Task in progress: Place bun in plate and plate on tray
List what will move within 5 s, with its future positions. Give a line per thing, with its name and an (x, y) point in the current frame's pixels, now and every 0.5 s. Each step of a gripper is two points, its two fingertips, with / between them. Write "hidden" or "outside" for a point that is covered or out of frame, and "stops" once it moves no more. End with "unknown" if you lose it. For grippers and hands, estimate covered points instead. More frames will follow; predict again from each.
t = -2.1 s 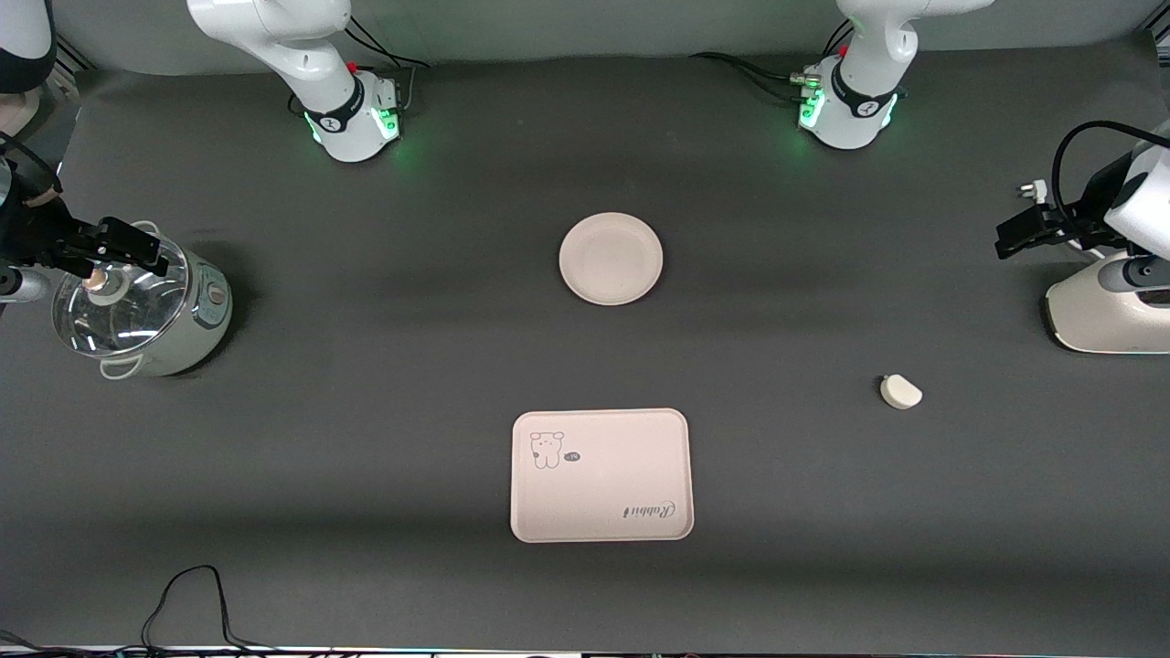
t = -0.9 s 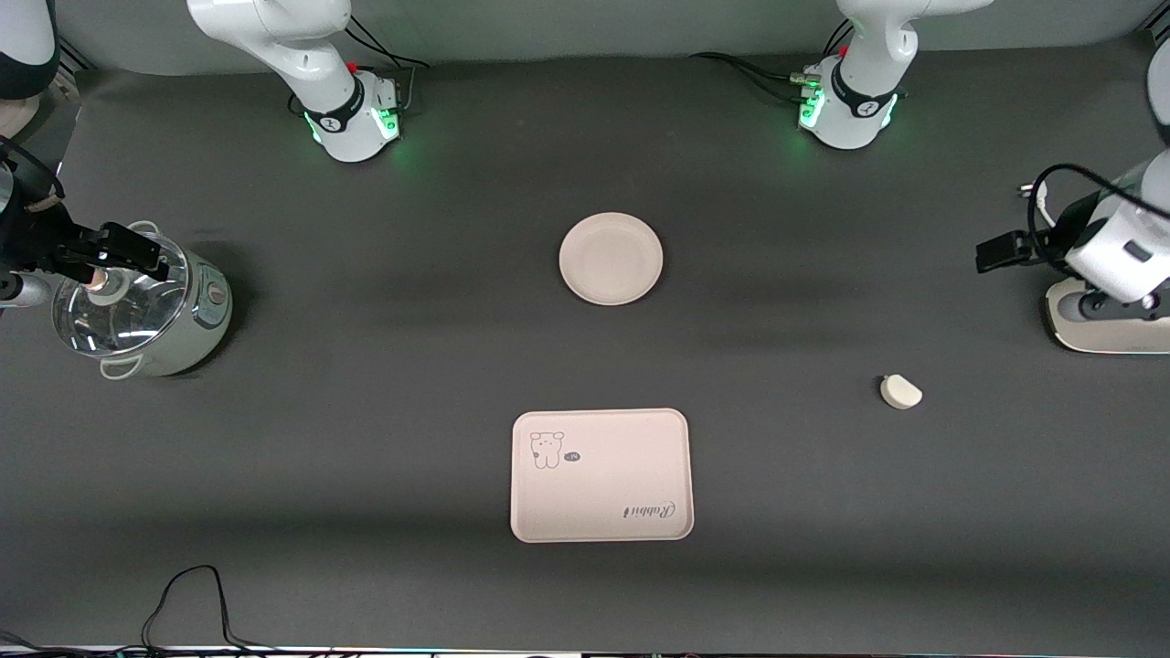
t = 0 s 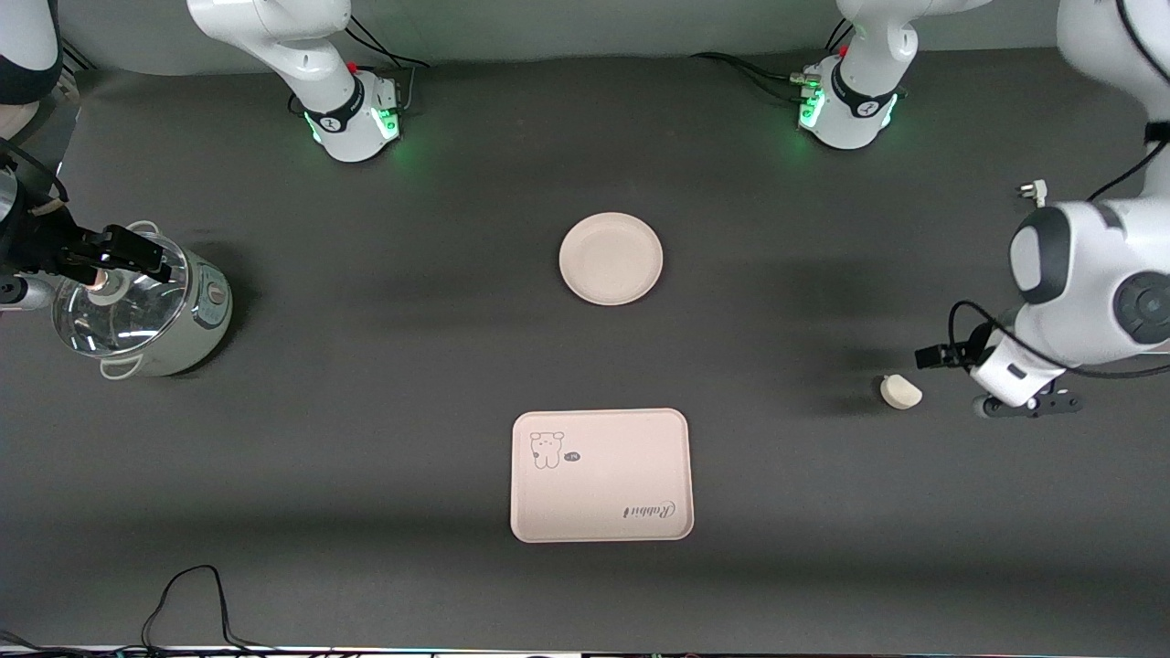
white bun: (899, 391) (899, 391) (899, 391) (900, 393) (920, 385) (975, 327) (932, 261) (762, 225) hidden hidden hidden
robot's left gripper: (923, 362)/(979, 358) (893, 385)/(943, 381) (877, 391)/(925, 386) (876, 391)/(912, 387) (896, 392)/(914, 390) (977, 321)/(999, 318) (947, 252)/(972, 249) (752, 223)/(775, 217) (639, 224)/(660, 219) (611, 256)/(628, 251) (603, 260)/(621, 253)

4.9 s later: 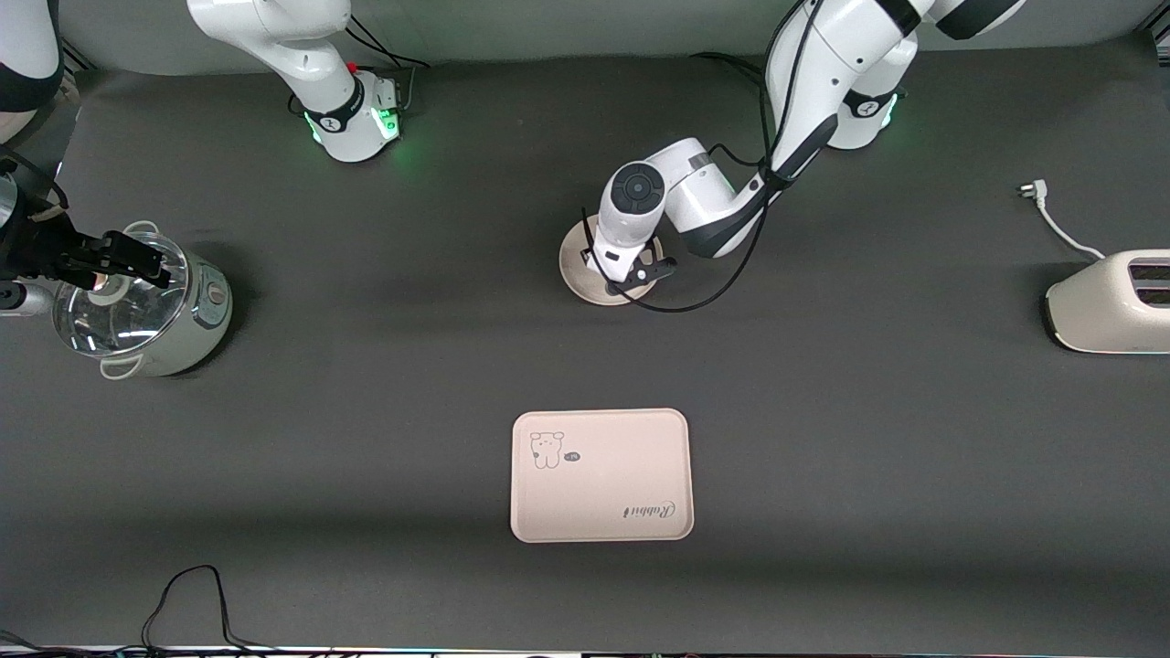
robot's left gripper: (604, 260)/(620, 253) (592, 277)/(632, 256) (726, 305)/(784, 282) (883, 316)/(953, 301) (1011, 277)/(1090, 267) (1036, 256)/(1115, 246) (1030, 259)/(1108, 248) (1033, 266)/(1108, 254) (1040, 261)/(1117, 249) (1031, 262)/(1109, 251) (1031, 261)/(1109, 250)
robot's right gripper: (97, 283)/(165, 282) (102, 285)/(169, 284) (125, 273)/(193, 268) (202, 239)/(266, 230) (362, 192)/(427, 184) (503, 159)/(564, 154) (515, 158)/(573, 152) (516, 185)/(569, 179) (525, 225)/(573, 222) (534, 258)/(578, 256) (537, 267)/(579, 266)

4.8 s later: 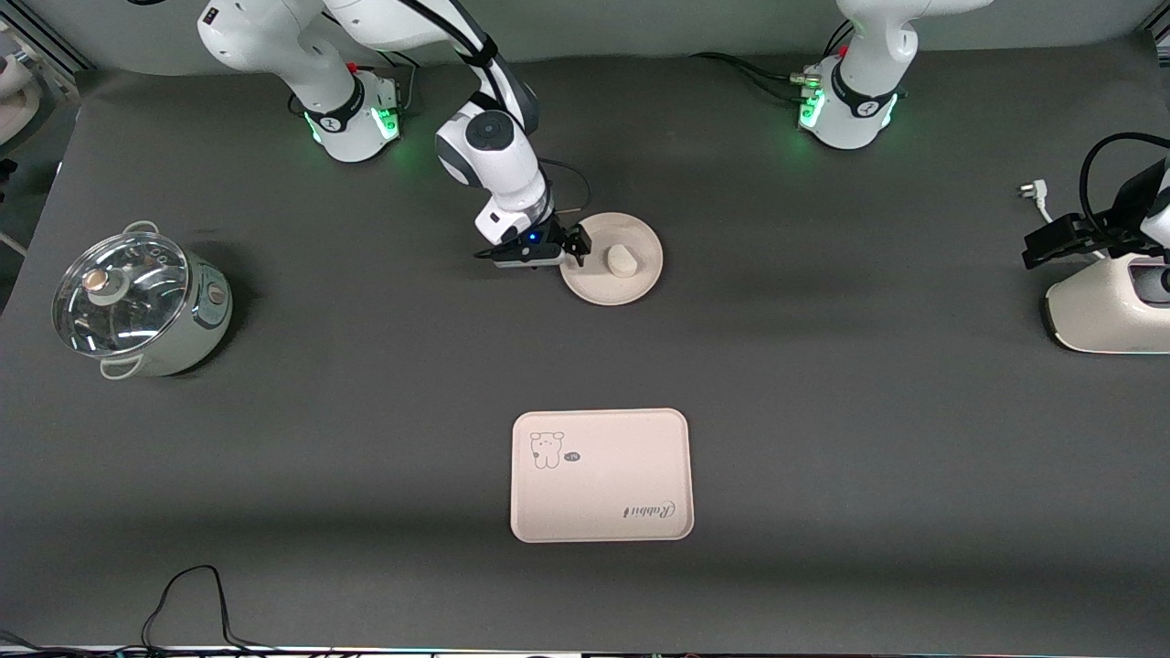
white bun: (622, 260) (622, 260) (622, 260) (626, 264) (635, 269) (631, 266) (614, 338) (622, 429) (627, 476) stops
round beige plate: (611, 258) (611, 258) (611, 258) (612, 263) (617, 269) (611, 263) (595, 333) (603, 421) (609, 468) stops
robot's right gripper: (536, 266)/(579, 264) (541, 268)/(577, 267) (551, 272)/(571, 271) (560, 272)/(564, 272) (564, 270)/(566, 270) (555, 254)/(557, 254) (534, 322)/(536, 322) (542, 424)/(544, 424) (552, 450)/(554, 451) (554, 454)/(555, 454) (541, 451)/(568, 460)

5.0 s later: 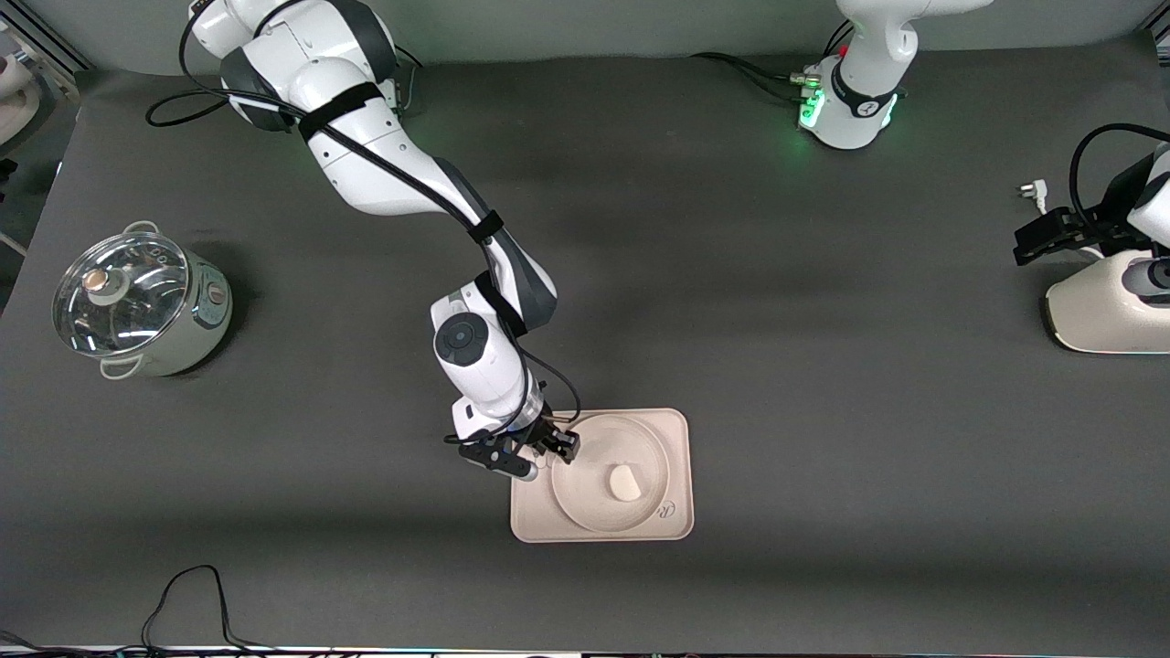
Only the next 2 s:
robot's right gripper: (543, 452)/(567, 460) (493, 415)/(544, 431) (291, 333)/(351, 336) (130, 282)/(197, 276) (93, 278)/(162, 274)

